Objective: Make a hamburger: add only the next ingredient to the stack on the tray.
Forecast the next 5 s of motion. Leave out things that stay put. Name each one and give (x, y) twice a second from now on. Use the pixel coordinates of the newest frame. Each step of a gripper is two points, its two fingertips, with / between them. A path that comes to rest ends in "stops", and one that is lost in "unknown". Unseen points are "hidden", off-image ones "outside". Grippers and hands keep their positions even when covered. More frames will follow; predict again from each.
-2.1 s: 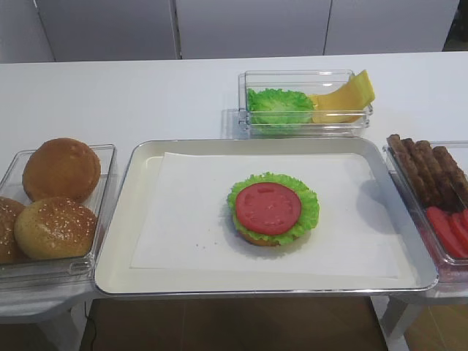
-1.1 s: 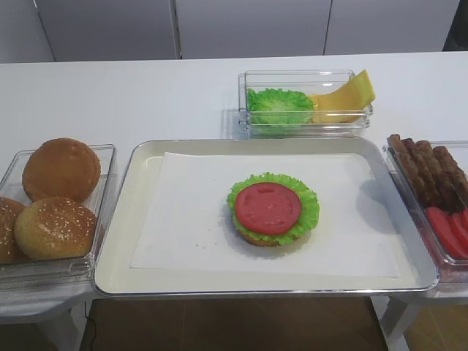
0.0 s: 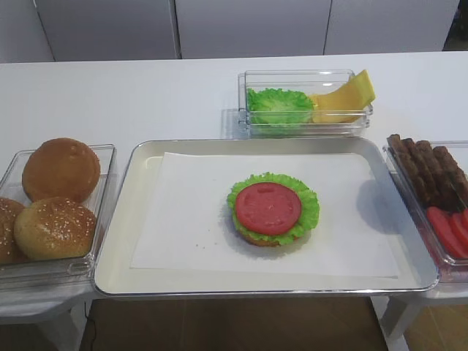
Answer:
brown meat patty: (409, 173) (409, 173) (409, 173) (409, 173) (410, 173) (410, 172) (412, 169) (416, 150) (417, 133) (397, 130) (349, 142)
robot's right gripper: outside (407, 100)/(457, 95) (374, 147)/(414, 133) (377, 149)/(411, 136) (384, 153)/(409, 143) (392, 150)/(403, 146) (395, 147)/(402, 145) (408, 123)/(416, 121) (422, 102)/(431, 100) (387, 91)/(395, 89) (336, 102)/(343, 99)

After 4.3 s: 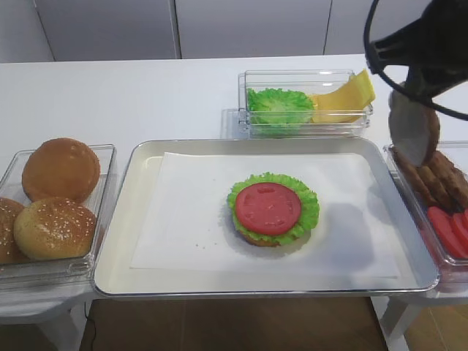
brown meat patty: (414, 125) (366, 137) (319, 150) (299, 165) (297, 169) (298, 168) (300, 166) (296, 169) (291, 172) (287, 174) (286, 177)
robot's right gripper: (408, 92)/(416, 90) (353, 95)/(361, 93) (306, 121)/(313, 119) (290, 144)/(297, 141) (289, 145)/(295, 142) (291, 143)/(297, 140) (292, 143)/(298, 140) (288, 146)/(294, 144) (279, 148)/(286, 145) (275, 154)/(282, 151) (271, 156)/(277, 154)

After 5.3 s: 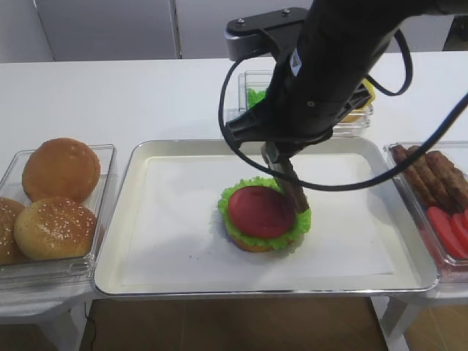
brown meat patty: (285, 178) (286, 183) (286, 186) (278, 194) (269, 203) (262, 209) stops
robot's right gripper: (272, 157)/(278, 154) (273, 165)/(279, 163) (269, 170)/(279, 166) (263, 176)/(281, 169) (252, 180)/(288, 168) (286, 171)/(322, 157) (388, 135)/(426, 131) outside outside outside outside

